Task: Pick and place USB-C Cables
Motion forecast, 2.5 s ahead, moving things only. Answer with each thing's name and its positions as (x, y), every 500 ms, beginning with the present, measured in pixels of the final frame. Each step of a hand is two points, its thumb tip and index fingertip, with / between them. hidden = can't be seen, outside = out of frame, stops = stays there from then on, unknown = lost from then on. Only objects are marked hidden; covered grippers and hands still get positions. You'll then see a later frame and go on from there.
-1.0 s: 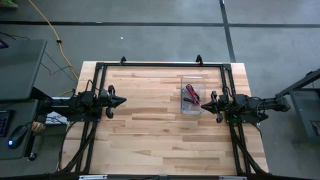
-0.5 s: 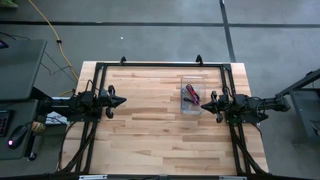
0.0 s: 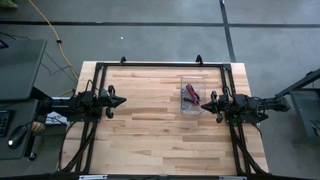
human hand: outside outside (2, 146)/(9, 140) (6, 139)/(17, 129) stops

